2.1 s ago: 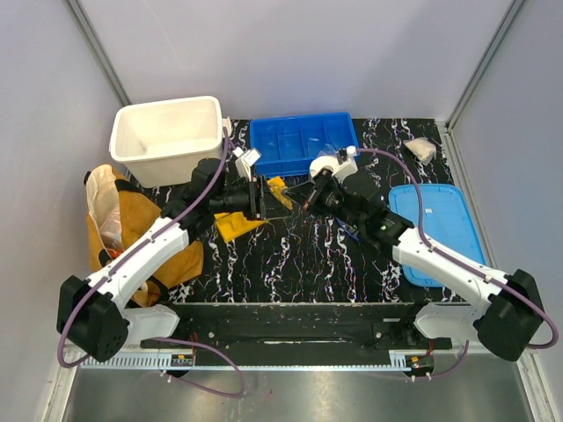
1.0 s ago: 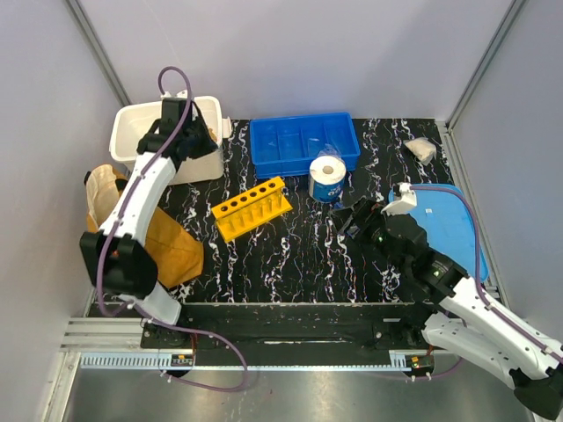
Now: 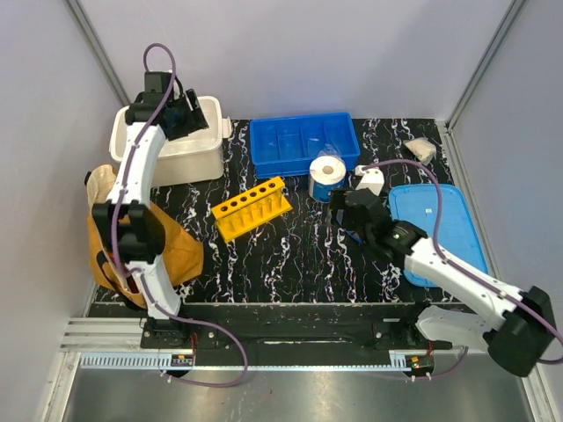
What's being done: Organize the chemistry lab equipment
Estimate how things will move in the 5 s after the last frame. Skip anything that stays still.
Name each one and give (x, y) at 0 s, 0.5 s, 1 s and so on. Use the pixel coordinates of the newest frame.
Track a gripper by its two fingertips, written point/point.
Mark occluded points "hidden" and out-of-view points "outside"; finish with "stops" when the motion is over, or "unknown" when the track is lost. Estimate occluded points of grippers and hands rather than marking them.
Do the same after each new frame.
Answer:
blue-framed safety glasses: (352, 223) (352, 223) (352, 223) (352, 223) (346, 220) (323, 220) (312, 213) (306, 212) (302, 216) stops
robot's left gripper: (188, 133)/(207, 126) (215, 191)/(234, 189) (229, 206)/(246, 208) (230, 204)/(247, 207) (230, 204)/(246, 206) (242, 207)/(255, 205) (278, 212)/(290, 209) (298, 210)/(302, 208) (296, 211)/(298, 211) stops
robot's right gripper: (331, 209)/(361, 210) (342, 212)/(366, 214) (345, 222)/(363, 222) (353, 228)/(364, 227) (356, 235)/(356, 235) (334, 223)/(334, 223) (323, 214)/(323, 214) (317, 216)/(317, 216) (304, 226)/(307, 227) (311, 217)/(317, 217) (315, 199)/(318, 199)

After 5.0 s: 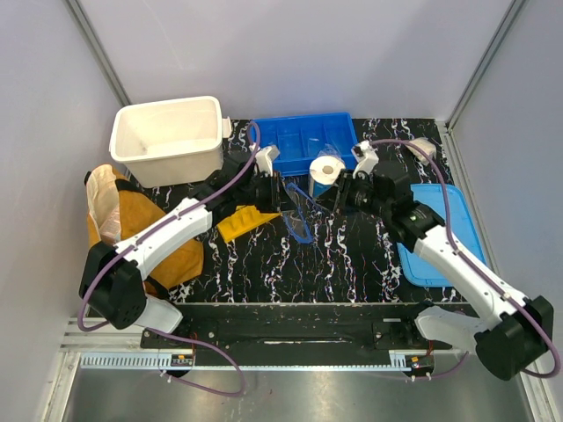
blue-framed safety glasses: (300, 213) (287, 204) (241, 165) (191, 123) (187, 131) (183, 139) stops
robot's left gripper: (295, 208)/(297, 208) (294, 203)/(296, 203) (229, 157)/(232, 156) (172, 119)/(175, 117) (172, 129)/(176, 125) (168, 135)/(181, 125) (179, 116)/(197, 108) (236, 194)/(255, 195) (238, 202)/(261, 204) stops
robot's right gripper: (314, 200)/(317, 200) (307, 221)/(310, 221) (322, 207)/(328, 207) (336, 214)/(344, 212) (334, 209)/(342, 207) (331, 205)/(340, 204) (364, 169)/(375, 171) (415, 152)/(433, 162) (427, 151)/(439, 162) (427, 146)/(435, 157) (427, 147)/(429, 149)

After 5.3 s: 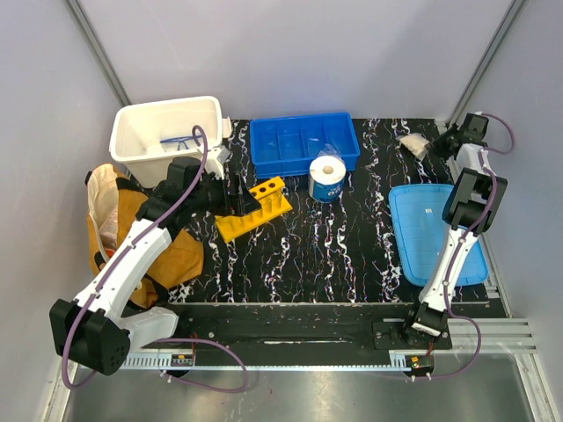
small plastic bag with white contents: (414, 145) (417, 150) (399, 169) (372, 199) (349, 223) (345, 221) (344, 221) (321, 195) (241, 137) (187, 110) hidden
robot's left gripper: (239, 204)/(260, 205) (238, 202)/(258, 203) (239, 201)/(260, 202) (265, 211)/(281, 211) (314, 217)/(329, 217) (330, 211)/(338, 210) (335, 215)/(336, 215) (323, 202)/(323, 202) (212, 121)/(212, 121) (176, 122)/(176, 122) (168, 134)/(178, 132)
robot's right gripper: (427, 146)/(427, 146) (429, 150)/(429, 150) (416, 167)/(416, 167) (376, 218)/(376, 218) (366, 221)/(366, 221) (363, 219)/(363, 219) (362, 218)/(362, 218) (359, 216)/(367, 224) (357, 223)/(370, 232) (357, 223)/(371, 233) (363, 218)/(380, 229)

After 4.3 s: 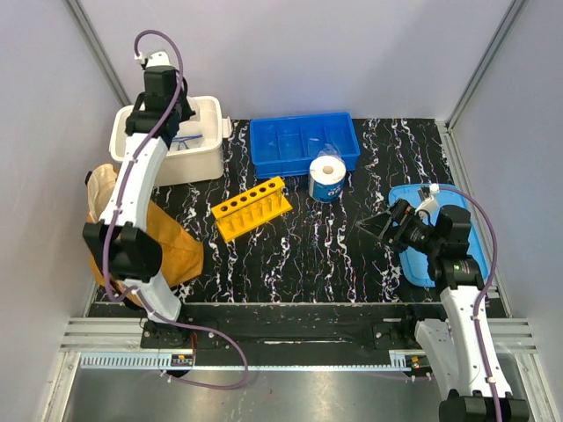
light blue plastic lid: (438, 235) (438, 235) (438, 235) (438, 235) (438, 235) (438, 235) (438, 235) (430, 247) (416, 233) (398, 219) (381, 207)
robot's left gripper: (182, 109)/(182, 109) (170, 131)/(170, 130) (173, 131)/(187, 126) (217, 165)/(235, 162) (224, 216)/(248, 216) (226, 216)/(250, 217) (226, 216)/(250, 217) (225, 215)/(249, 216) (231, 218)/(254, 220) (297, 205)/(318, 219) (337, 211)/(358, 230)
robot's right gripper: (358, 224)/(371, 233) (358, 221)/(373, 230) (365, 216)/(381, 228) (382, 188)/(400, 200) (397, 200)/(407, 203) (392, 220)/(397, 222) (390, 226)/(394, 227) (392, 225)/(392, 225) (394, 202)/(394, 202) (377, 186)/(377, 186) (378, 184)/(378, 184)

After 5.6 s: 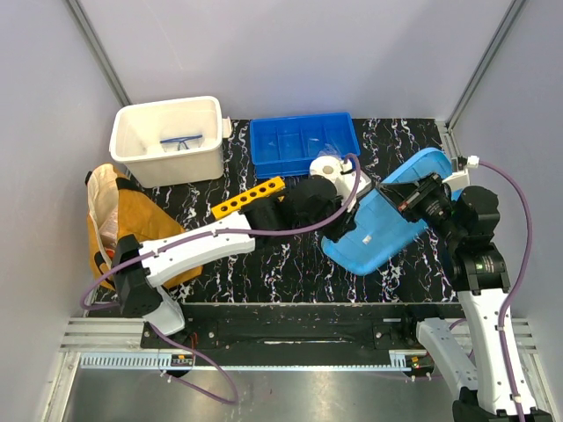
light blue plastic lid: (390, 212) (356, 145) (305, 145) (296, 138) (296, 138) (297, 140) (296, 124) (262, 85) (209, 87) (187, 101) (169, 113)
robot's left gripper: (352, 221)/(355, 224) (305, 180)/(309, 184) (273, 165)/(275, 168) (269, 163)/(271, 166) (271, 166)/(272, 168) (271, 168)/(272, 171) (239, 154)/(260, 170) (178, 127)/(216, 134) (152, 115)/(189, 105) (146, 126)/(183, 116) (136, 134)/(170, 126)
robot's right gripper: (378, 186)/(378, 186) (376, 170)/(383, 178) (365, 129)/(376, 140) (354, 135)/(369, 150) (353, 134)/(363, 144) (349, 143)/(352, 146) (347, 123)/(348, 127) (321, 90)/(322, 94) (225, 99)/(227, 102) (205, 118)/(207, 121) (207, 125)/(208, 128)

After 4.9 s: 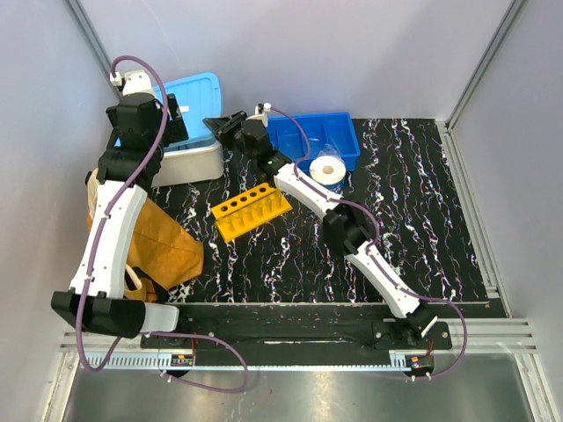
light blue plastic lid: (169, 112) (171, 118) (172, 120) (171, 118) (169, 119) (168, 120) (167, 121) (168, 119) (165, 124) stops
robot's left gripper: (139, 132)/(174, 123) (143, 142)/(173, 136) (149, 149)/(175, 145) (150, 151)/(174, 148) (145, 141)/(170, 137) (140, 135)/(166, 130) (150, 150)/(175, 145) (150, 152)/(174, 148) (140, 136)/(166, 131) (150, 142)/(175, 138) (149, 142)/(174, 137)
robot's right gripper: (205, 123)/(207, 126) (208, 128)/(210, 131) (212, 130)/(215, 135) (212, 130)/(216, 137) (211, 126)/(213, 130) (207, 127)/(208, 131) (207, 136)/(208, 140) (206, 136)/(207, 139) (204, 138)/(205, 142) (205, 140)/(206, 143) (209, 135)/(214, 144)

